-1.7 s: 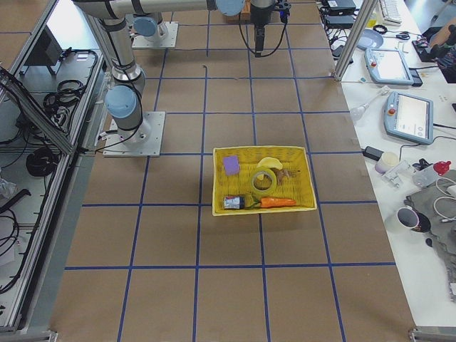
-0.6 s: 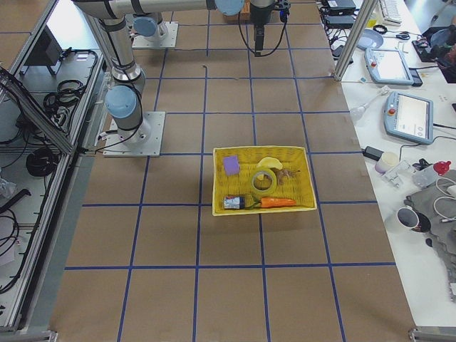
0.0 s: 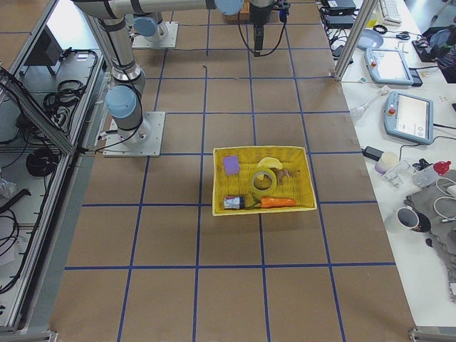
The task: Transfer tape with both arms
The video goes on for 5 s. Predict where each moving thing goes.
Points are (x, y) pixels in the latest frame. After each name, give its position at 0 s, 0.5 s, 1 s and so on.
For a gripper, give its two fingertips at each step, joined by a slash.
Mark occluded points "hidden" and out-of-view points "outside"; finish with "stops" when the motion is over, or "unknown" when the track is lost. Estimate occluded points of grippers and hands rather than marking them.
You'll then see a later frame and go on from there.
robot's right gripper: (256, 42)/(257, 56) (256, 42)/(256, 56) (256, 42)/(256, 56) (256, 42)/(256, 56) (257, 43)/(257, 57) (267, 63)/(271, 78) (265, 109)/(271, 127) (269, 142)/(275, 163) (263, 155)/(268, 175) (262, 161)/(266, 177) (264, 167)/(266, 172)

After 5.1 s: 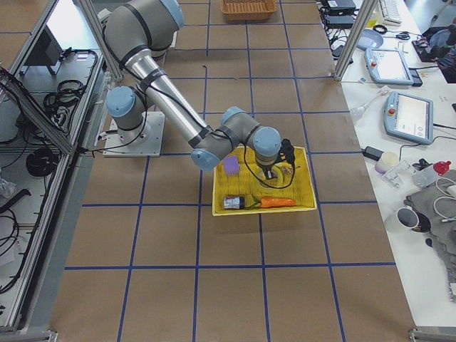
yellow tape roll: (269, 177) (262, 145) (255, 112) (248, 80) (233, 74) (223, 71) (222, 74) stops
robot's left gripper: outside outside outside outside outside outside outside outside outside (240, 4)/(242, 13) (233, 38)/(234, 48)
robot's right gripper: (266, 165)/(267, 170) (272, 129)/(273, 134) (267, 87)/(267, 91) (250, 69)/(250, 72) (232, 64)/(231, 67) (225, 63)/(224, 65) (225, 66)/(223, 70) (231, 57)/(226, 67) (249, 46)/(247, 58) (253, 31)/(252, 44) (244, 37)/(245, 49)

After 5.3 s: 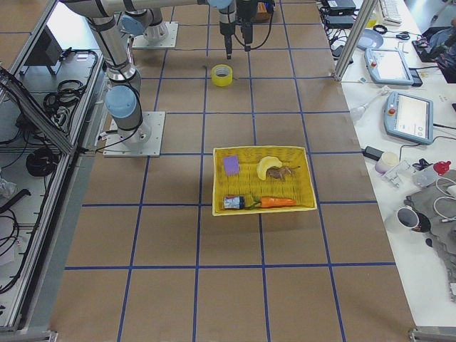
robot's left gripper: (227, 50)/(228, 59) (221, 60)/(222, 69) (222, 67)/(223, 73) (225, 65)/(225, 67) (228, 46)/(227, 48) (239, 22)/(238, 24) outside outside outside outside outside

